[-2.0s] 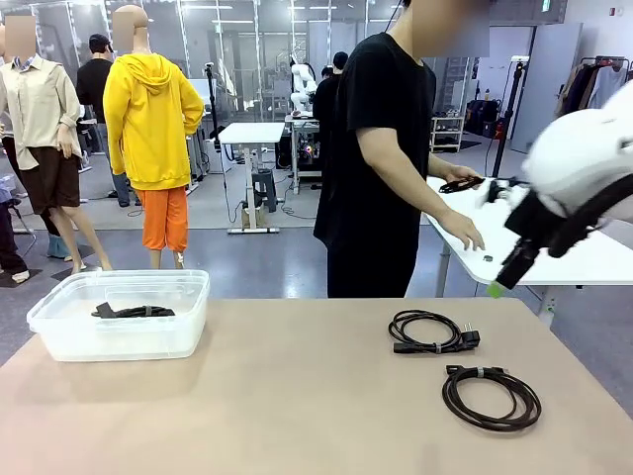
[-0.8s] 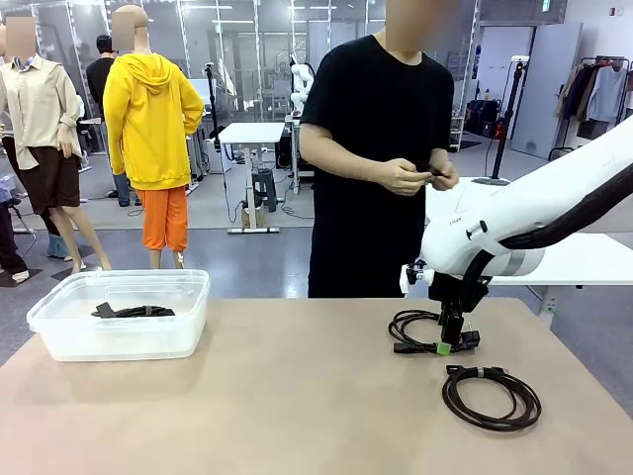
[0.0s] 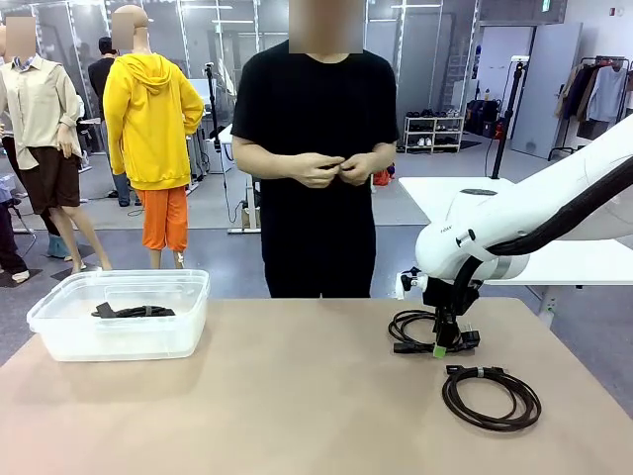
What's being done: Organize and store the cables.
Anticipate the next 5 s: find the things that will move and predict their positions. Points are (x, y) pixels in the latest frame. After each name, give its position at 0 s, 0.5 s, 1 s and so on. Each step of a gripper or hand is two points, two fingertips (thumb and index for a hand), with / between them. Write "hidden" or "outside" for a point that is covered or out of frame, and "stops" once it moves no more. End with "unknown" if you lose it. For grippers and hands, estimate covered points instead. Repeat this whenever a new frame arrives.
coiled black power cable: (431, 332) (431, 332) (427, 313) (400, 302) (344, 321) (313, 357) (307, 369) stops
coiled black USB cable: (338, 166) (298, 165) (309, 166) (323, 165) (334, 165) (338, 168) (339, 172) (339, 174) stops
hand on the left: (337, 159)/(342, 162) (296, 153)/(298, 160) (306, 155)/(309, 161) (319, 156)/(323, 161) (330, 157)/(334, 162) (333, 162)/(336, 170) (335, 164)/(340, 175) (335, 167)/(340, 178) (336, 170)/(341, 180) (337, 172)/(342, 181) (339, 174)/(344, 182)
hand on the right: (342, 165)/(340, 173) (300, 164)/(297, 172) (311, 164)/(310, 172) (325, 163)/(324, 171) (337, 162)/(337, 171) (340, 166)/(340, 174) (343, 171)/(341, 178) (343, 172)/(342, 179) stops
robot's left gripper: outside outside outside outside outside outside outside outside (88, 340)/(83, 309) (192, 371)/(181, 334) (259, 382)/(250, 341)
robot's right gripper: (438, 343)/(438, 353) (438, 349)/(438, 349) (432, 329)/(432, 334) (402, 296)/(401, 300) (331, 328)/(329, 333) (307, 364)/(305, 370) (307, 376)/(302, 389) (325, 347)/(311, 374) (389, 323)/(378, 350) (477, 324)/(470, 352) (545, 327)/(538, 355)

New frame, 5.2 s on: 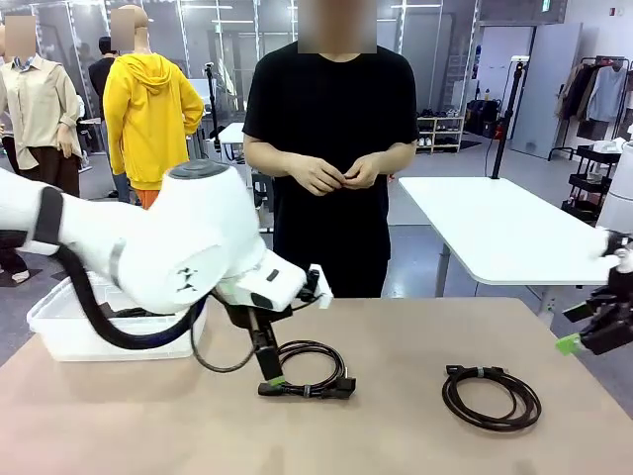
coiled black power cable: (307, 371) (307, 371) (307, 371) (307, 371) (307, 371) (307, 371) (303, 356) (299, 338) (269, 311) (201, 271) (144, 265)
coiled black USB cable: (341, 178) (341, 178) (341, 179) (341, 181) (341, 182) (341, 184) (342, 184) (342, 185) (343, 186) (346, 188) (349, 191)
hand on the left: (340, 175)/(345, 182) (340, 174)/(344, 181) (339, 174)/(343, 182) (338, 177)/(342, 184) (338, 178)/(342, 186) (338, 179)/(341, 188) (339, 179)/(342, 188) (341, 180)/(343, 187) (342, 181)/(344, 188) (345, 182)/(346, 190) (348, 186)/(349, 196)
hand on the right: (345, 176)/(344, 182) (345, 176)/(344, 182) (344, 176)/(343, 183) (344, 178)/(342, 185) (344, 179)/(343, 186) (344, 181)/(342, 188) (344, 181)/(342, 189) (345, 181)/(342, 190) (346, 182)/(343, 190) (349, 183)/(347, 192) (352, 186)/(351, 197)
robot's left gripper: (277, 378)/(268, 337) (309, 396)/(300, 355) (308, 393)/(299, 352) (307, 403)/(303, 363) (309, 406)/(307, 371) (310, 401)/(309, 389) (307, 394)/(307, 393) (310, 371)/(310, 364) (284, 323)/(285, 316) (201, 279)/(202, 272) (139, 276)/(140, 270)
robot's right gripper: (565, 320)/(558, 348) (610, 324)/(606, 352) stops

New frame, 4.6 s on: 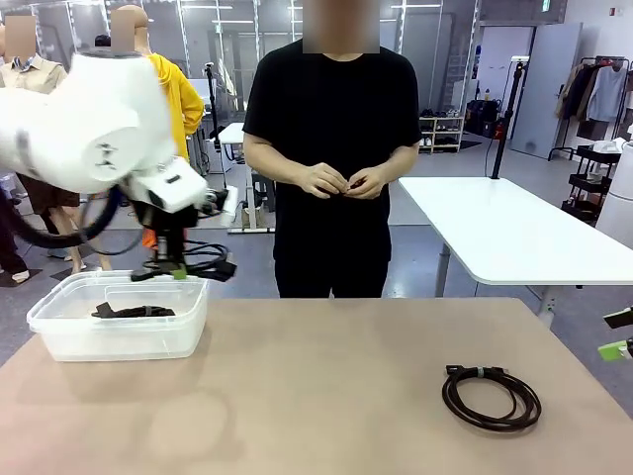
coiled black power cable: (187, 263) (145, 266) (139, 268) (106, 272) (94, 286) (109, 303) (119, 315) (120, 321) stops
coiled black USB cable: (346, 188) (349, 191) (349, 193) (350, 193) (359, 195) (377, 202) (385, 222) (366, 260) (344, 328) (344, 347) (344, 347)
hand on the left: (345, 182)/(346, 191) (348, 187)/(349, 196) (348, 189)/(348, 198) (349, 190)/(349, 199) (354, 191)/(357, 202) (369, 197)/(370, 210) (376, 211)/(370, 225) (355, 251)/(346, 253) (336, 309)/(340, 300) (333, 310)/(321, 323) (306, 294)/(299, 304)
hand on the right: (349, 183)/(347, 192) (352, 186)/(351, 197) (352, 188)/(350, 198) (352, 189)/(351, 198) (361, 190)/(360, 201) (385, 197)/(386, 209) (400, 215)/(408, 228) (386, 238)/(397, 255) (402, 272)/(405, 279) (394, 263)/(394, 269) (393, 278)/(395, 286)
robot's left gripper: (182, 275)/(184, 269) (138, 277)/(140, 270) (140, 279)/(142, 272) (91, 280)/(93, 274) (91, 295)/(93, 290) (104, 299)/(105, 291) (108, 300)/(108, 283) (116, 299)/(113, 282) (114, 299)/(111, 283) (114, 299)/(111, 283) (115, 293)/(112, 276)

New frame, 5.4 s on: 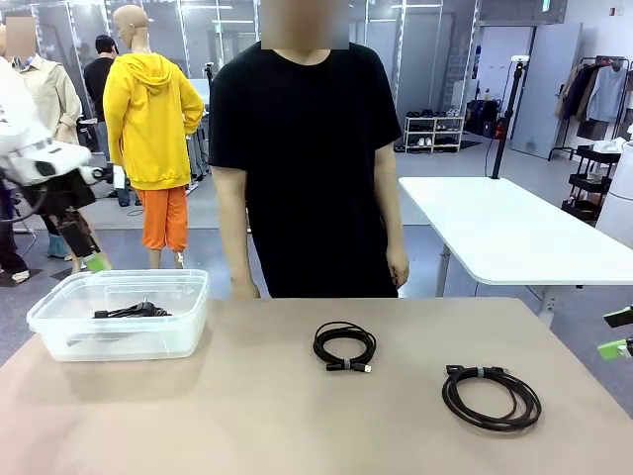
hand on the left: (258, 296)/(249, 306) (293, 293)/(285, 303) (299, 286)/(293, 293) (288, 280)/(282, 289) (247, 290)/(241, 297) (215, 292)/(209, 299) (237, 292)/(231, 300) (249, 292)/(242, 300) stops
hand on the right: (394, 280)/(397, 288) (394, 287)/(396, 295) (404, 286)/(406, 295) (398, 292)/(402, 300) (354, 291)/(358, 299) (330, 292)/(334, 300) (340, 292)/(345, 300) (351, 292)/(356, 300) stops
robot's left gripper: (96, 271)/(95, 254) (55, 301)/(66, 281) (10, 305)/(29, 280) (20, 309)/(38, 284) (19, 307)/(37, 282) (32, 307)/(52, 281) (103, 305)/(121, 278) (180, 325)/(195, 292) (265, 345)/(271, 312) (323, 351)/(324, 323) (351, 374)/(350, 345)
robot's right gripper: (606, 324)/(601, 352) (606, 324)/(601, 352) (606, 324)/(601, 352) (606, 324)/(601, 352) (551, 294)/(547, 328) (557, 294)/(552, 326) (619, 295)/(615, 328) outside outside stops

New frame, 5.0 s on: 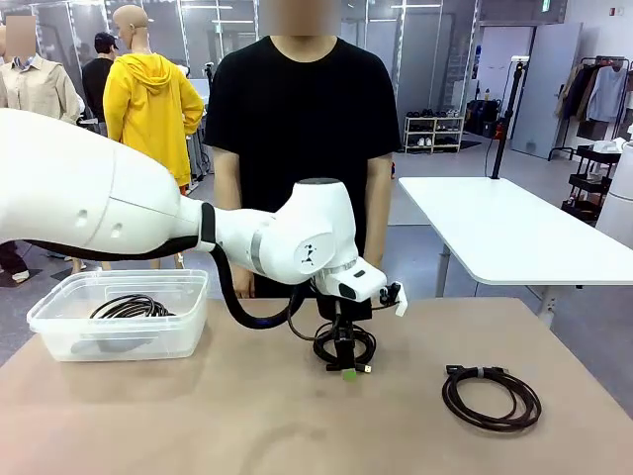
coiled black USB cable: (344, 347) (344, 347) (344, 347) (344, 348) (343, 339) (342, 323) (288, 262) (199, 243) (143, 257) (128, 280) (125, 299)
robot's left gripper: (351, 374)/(350, 345) (346, 373)/(345, 345) (350, 370)/(347, 345) (347, 373)/(346, 358) (347, 368)/(346, 362) (345, 347)/(345, 342) (289, 282)/(291, 277) (186, 268)/(189, 263) (122, 280)/(125, 276) (117, 309)/(120, 306) (112, 322)/(120, 311)

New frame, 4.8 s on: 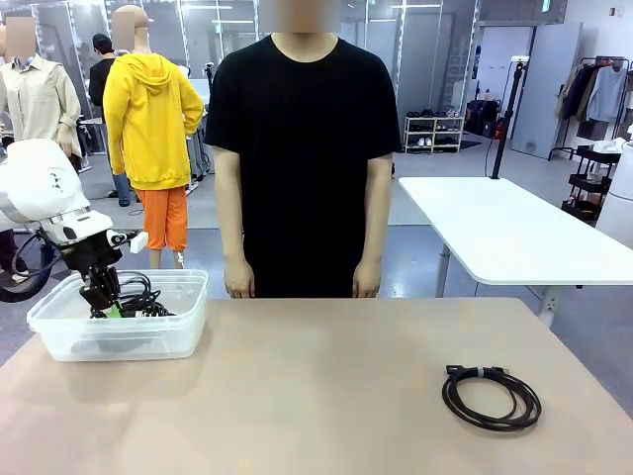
coiled black USB cable: (126, 296) (125, 303) (125, 311) stops
robot's left gripper: (114, 322)/(119, 315) (109, 316)/(122, 298) (110, 308)/(123, 289) (111, 311)/(123, 293) (111, 311)/(123, 292) (76, 277)/(86, 258) outside outside stops
robot's right gripper: outside outside outside outside outside outside outside outside outside/(631, 335) (517, 288)/(523, 332) (486, 339)/(499, 379)

